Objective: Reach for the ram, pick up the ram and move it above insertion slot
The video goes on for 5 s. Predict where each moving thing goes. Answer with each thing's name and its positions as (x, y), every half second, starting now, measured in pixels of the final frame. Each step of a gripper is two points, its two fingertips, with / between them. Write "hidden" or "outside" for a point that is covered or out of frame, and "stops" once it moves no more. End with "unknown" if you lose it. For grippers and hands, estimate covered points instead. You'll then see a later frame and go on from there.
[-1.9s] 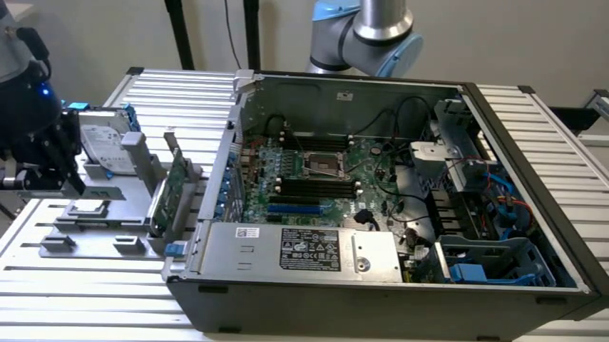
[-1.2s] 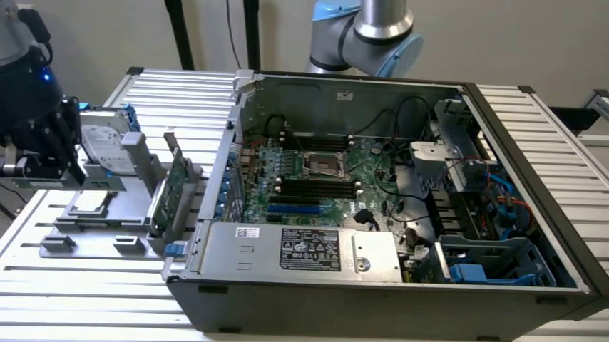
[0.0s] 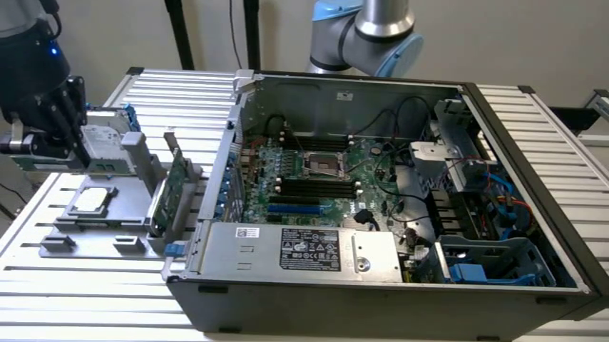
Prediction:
green RAM stick: (72, 164) (75, 157) (81, 151) (88, 147) (100, 144) (111, 140) (118, 132) (126, 123) (133, 117) (143, 114) (160, 112)
gripper: (90, 166)/(90, 168) (94, 158)/(93, 160) (99, 153)/(98, 155) (106, 148)/(105, 151) (116, 144)/(116, 146) (134, 142)/(133, 144) (149, 139)/(148, 141) (152, 125)/(151, 126) (158, 116)/(157, 117) (166, 112)/(165, 114) (183, 111)/(183, 113)

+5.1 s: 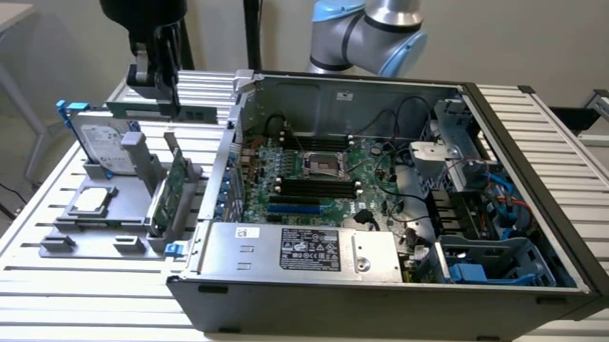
green RAM stick: (163, 112) (180, 112) (198, 111) (211, 109) (224, 107) (237, 104) (250, 102) (265, 101) (281, 100) (298, 100) (312, 101)
gripper: (187, 111)/(187, 113) (206, 111)/(205, 113) (223, 110)/(223, 112) (237, 109)/(237, 111) (249, 107)/(250, 109) (261, 105)/(261, 107) (273, 102)/(273, 104) (286, 101)/(286, 102) (302, 100)/(302, 102) (317, 101)/(318, 102) (332, 102)/(333, 103)

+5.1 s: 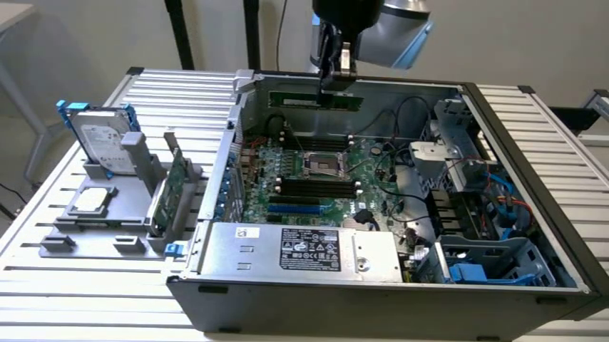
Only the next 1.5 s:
green RAM stick: (315, 101) (322, 100) (327, 100) (330, 101)
gripper: (335, 102)/(335, 104) (342, 101)/(343, 103) (344, 100)/(345, 102) (348, 101)/(349, 102)

